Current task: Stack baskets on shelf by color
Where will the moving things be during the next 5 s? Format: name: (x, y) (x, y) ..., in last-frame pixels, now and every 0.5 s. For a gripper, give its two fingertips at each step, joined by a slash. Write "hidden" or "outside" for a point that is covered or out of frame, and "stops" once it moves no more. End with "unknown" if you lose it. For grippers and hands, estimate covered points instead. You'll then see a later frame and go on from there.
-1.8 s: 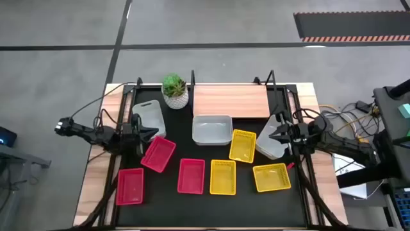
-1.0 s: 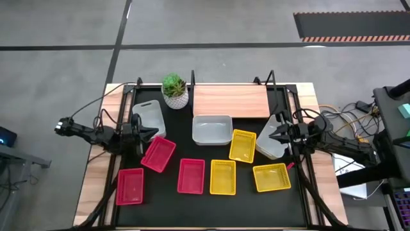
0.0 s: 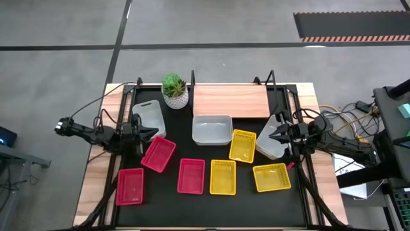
left gripper: (158, 129)/(158, 130) (158, 129)/(158, 130) (158, 129)/(158, 130) (157, 128)/(157, 129) (154, 125)/(154, 127) (156, 126)/(156, 127) (158, 126)/(158, 127) (159, 126)/(159, 127) (161, 126)/(161, 128) (152, 120)/(153, 122) (144, 114)/(145, 115)
right gripper: (269, 135)/(269, 137) (269, 135)/(269, 137) (269, 135)/(269, 137) (269, 135)/(269, 137) (268, 136)/(268, 137) (267, 135)/(267, 137) (261, 135)/(261, 137) (253, 135)/(253, 137) (245, 135)/(245, 137) (239, 134)/(239, 137) (232, 134)/(233, 137)

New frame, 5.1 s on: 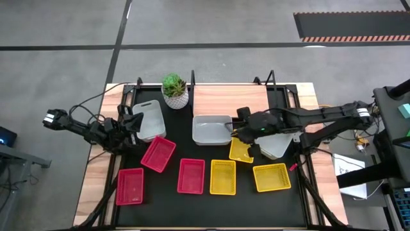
grey plastic basket: (212, 130) (212, 130) (212, 130) (212, 130) (211, 130) (207, 128) (217, 126) (225, 102) (229, 89) (225, 92) (221, 96)
right gripper: (231, 134)/(232, 137) (228, 136)/(234, 140) (227, 135)/(237, 139) (227, 134)/(235, 136) (229, 135)/(231, 135) (224, 139)/(225, 140) (224, 142)/(226, 144) (227, 118)/(228, 120) (227, 105)/(228, 107) (224, 108)/(225, 110) (220, 111)/(221, 114)

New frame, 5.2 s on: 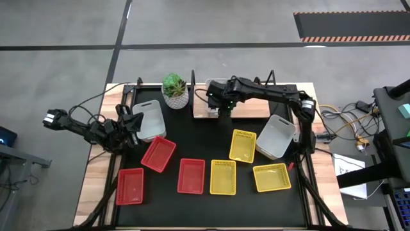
grey plastic basket: (219, 98) (219, 98) (219, 98) (216, 97) (207, 97) stops
left gripper: (142, 112)/(143, 114) (142, 112)/(143, 114) (142, 112)/(143, 114) (142, 112)/(143, 114) (142, 110)/(143, 112) (143, 112)/(145, 114) (156, 123)/(157, 125) (170, 133)/(170, 135) (181, 137)/(181, 138) (177, 132)/(177, 134) (176, 132)/(176, 134)
right gripper: (219, 112)/(220, 115) (227, 99)/(230, 104) (230, 91)/(232, 93) (227, 91)/(229, 93) (219, 91)/(221, 93) (219, 100)/(221, 103) (214, 137)/(216, 139) (225, 164)/(227, 166) (239, 164)/(242, 167) (242, 161)/(246, 166) (243, 158)/(245, 166)

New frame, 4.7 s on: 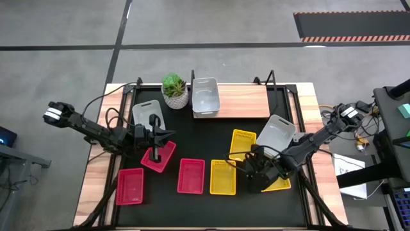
yellow plastic basket: (243, 146) (243, 146) (243, 145) (243, 145) (241, 145) (234, 134) (237, 108) (236, 96) (234, 97) stops
left gripper: (176, 131)/(176, 133) (176, 132)/(176, 134) (176, 132)/(176, 134) (177, 132)/(177, 134) (176, 131)/(176, 132) (171, 127)/(171, 129) (167, 125)/(167, 127) (164, 123)/(165, 125) (165, 123)/(165, 125) (166, 124)/(166, 126) (168, 126)/(169, 128)
right gripper: (243, 160)/(247, 166) (242, 157)/(244, 166) (241, 157)/(243, 164) (241, 158)/(242, 163) (239, 158)/(240, 161) (235, 148)/(235, 150) (237, 121)/(238, 123) (236, 109)/(237, 111) (234, 109)/(234, 111) stops

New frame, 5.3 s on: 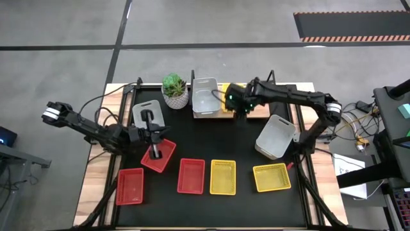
red plastic basket: (158, 154) (158, 154) (158, 154) (158, 154) (158, 154) (158, 154) (158, 154) (158, 154) (158, 152) (161, 152) (172, 155)
left gripper: (171, 126)/(172, 128) (187, 141)/(187, 143) (177, 148)/(181, 152) (167, 155)/(174, 161) (165, 154)/(173, 161) (164, 152)/(172, 159) (165, 152)/(171, 158) (166, 155)/(170, 157) (166, 155)/(168, 156) (167, 156)/(169, 157) (173, 161)/(175, 163)
right gripper: (233, 107)/(234, 114) (205, 132)/(208, 142) (208, 139)/(210, 149) (210, 147)/(212, 157) (211, 148)/(213, 158) (211, 148)/(213, 158) (211, 148)/(212, 158) (210, 147)/(212, 157) (209, 145)/(211, 156) (204, 144)/(207, 156) (197, 147)/(202, 159)

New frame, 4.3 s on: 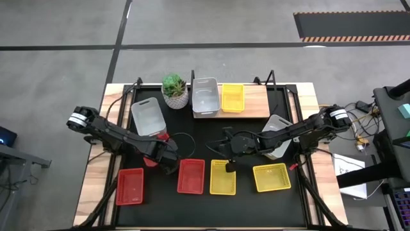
red plastic basket: (157, 150) (167, 154) (178, 157) (187, 160) (191, 158) (199, 148) (218, 119) (240, 95) (256, 97) (258, 99) (258, 99)
left gripper: (165, 153)/(167, 155) (171, 159)/(172, 160) (177, 164)/(178, 166) (182, 168)/(183, 171) (183, 164)/(183, 174) (183, 162)/(183, 174) (185, 162)/(182, 173) (189, 166)/(186, 176) (190, 173)/(186, 183) stops
right gripper: (207, 143)/(209, 155) (200, 146)/(204, 158) (193, 149)/(198, 161) (188, 152)/(195, 163) (195, 155)/(198, 160) (206, 147)/(207, 149) (227, 120)/(228, 122) (250, 97)/(252, 98) (265, 100)/(266, 101) (267, 101)/(269, 103) (267, 101)/(270, 103)

